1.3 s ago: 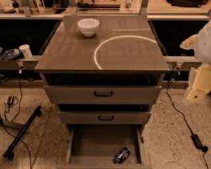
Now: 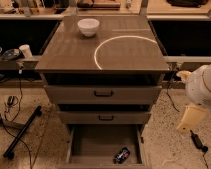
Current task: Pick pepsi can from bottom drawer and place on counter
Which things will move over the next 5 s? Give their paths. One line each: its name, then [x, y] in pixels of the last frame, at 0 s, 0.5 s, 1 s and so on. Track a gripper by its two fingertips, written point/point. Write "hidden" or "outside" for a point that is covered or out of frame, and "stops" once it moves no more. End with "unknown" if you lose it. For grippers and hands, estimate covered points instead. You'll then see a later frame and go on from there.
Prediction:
robot gripper with yellow fingers: [180, 131]/[177, 75] [176, 140]/[174, 85] [172, 145]/[171, 91] [167, 151]/[167, 99] [165, 154]/[166, 104] [163, 154]/[164, 107] [161, 155]/[161, 109] [158, 156]/[158, 113] [154, 158]/[155, 117] [153, 160]/[154, 119] [150, 162]/[152, 124]

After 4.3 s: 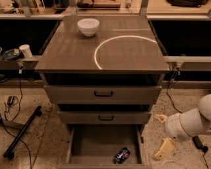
robot gripper with yellow fingers: [154, 158]/[155, 117] [151, 161]/[152, 122] [149, 164]/[150, 128] [147, 166]/[150, 132] [145, 166]/[152, 132] [141, 162]/[157, 133] [138, 158]/[162, 133] [140, 158]/[164, 133] [145, 156]/[173, 133] [150, 155]/[181, 136] [154, 157]/[189, 146]

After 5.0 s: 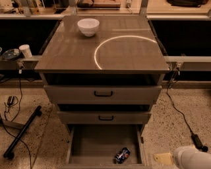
robot gripper with yellow fingers: [154, 157]/[189, 146] [152, 155]/[187, 143] [147, 147]/[180, 135] [144, 143]/[176, 131] [140, 139]/[172, 127] [139, 137]/[170, 126] [137, 134]/[167, 125] [134, 132]/[163, 123] [130, 129]/[159, 120] [127, 127]/[156, 118] [126, 125]/[155, 116]

